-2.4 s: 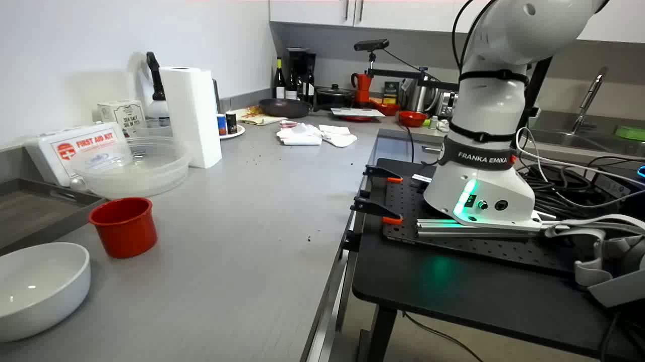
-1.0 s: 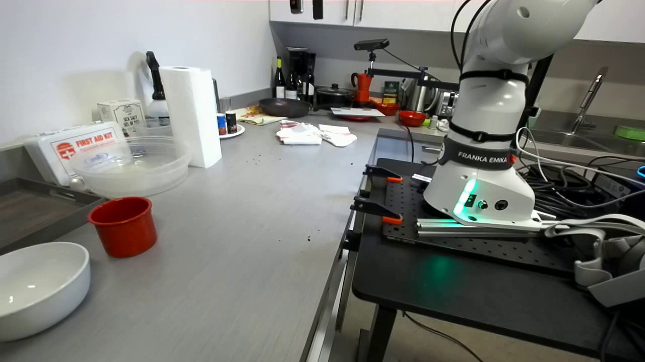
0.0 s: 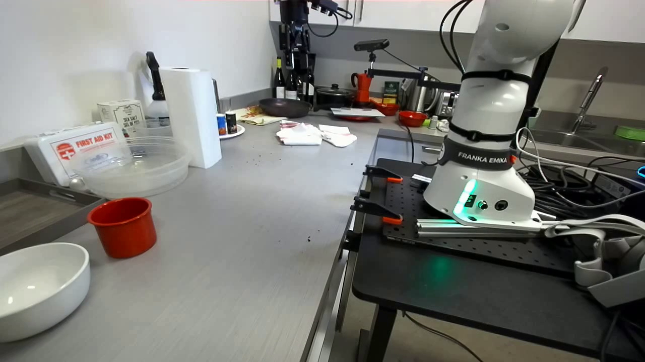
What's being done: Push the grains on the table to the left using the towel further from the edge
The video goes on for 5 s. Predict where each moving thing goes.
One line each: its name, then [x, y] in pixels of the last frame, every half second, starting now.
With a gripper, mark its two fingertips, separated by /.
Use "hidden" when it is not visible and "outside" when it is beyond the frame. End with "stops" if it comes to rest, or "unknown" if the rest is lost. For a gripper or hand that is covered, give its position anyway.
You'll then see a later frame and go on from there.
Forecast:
gripper: [304, 68]/[291, 70] [306, 82]/[294, 85] [307, 97]/[295, 100] [303, 102]/[291, 106] [300, 105]/[288, 109] [298, 116]/[284, 120] [309, 117]/[295, 121] [310, 123]/[297, 127] [314, 126]/[301, 131] [313, 127]/[303, 130] [307, 133]/[304, 134]

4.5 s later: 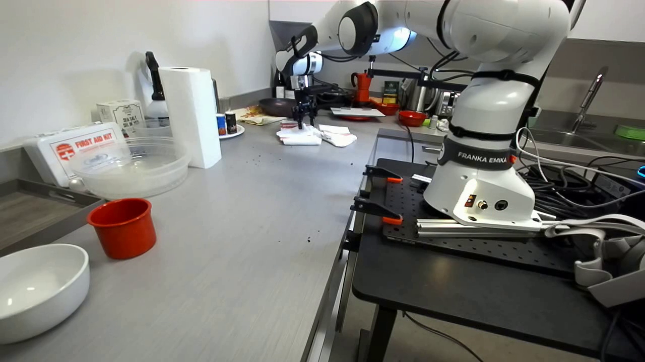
white towel with red stripes: [299, 134] [298, 134] [290, 136] [276, 139] [261, 142] [257, 144] [261, 147] [263, 154] [262, 168] [257, 177] [260, 169]
small dark grains: [260, 158] [260, 158] [260, 158] [260, 158] [260, 158] [260, 158] [259, 161] hidden hidden hidden [260, 198]
gripper: [313, 126]/[303, 130] [307, 133]/[304, 134] [300, 134]/[298, 135] [288, 137]/[286, 137] [271, 140]/[269, 140] [268, 142]/[266, 142] [272, 144]/[269, 145] [274, 150]/[271, 151] [276, 164]/[273, 165] [269, 169]/[267, 170] [272, 154]/[269, 155]

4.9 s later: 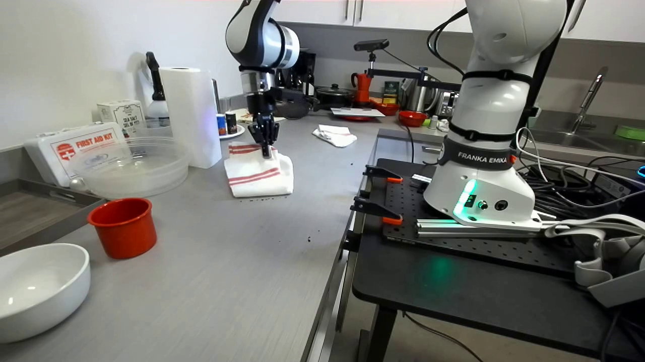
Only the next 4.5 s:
white towel with red stripes: [259, 171] [266, 157] [272, 138] [277, 124] [281, 110] [287, 100] [293, 103] [290, 117] [289, 131] [293, 134]
gripper: [271, 157]/[268, 158] [276, 139]/[274, 140] [281, 120]/[279, 120] [286, 108]/[284, 109] [291, 97]/[289, 97] [298, 88]/[295, 88] [305, 91]/[302, 91] [300, 105]/[297, 105] [301, 114]/[293, 114] [304, 110]/[287, 110]

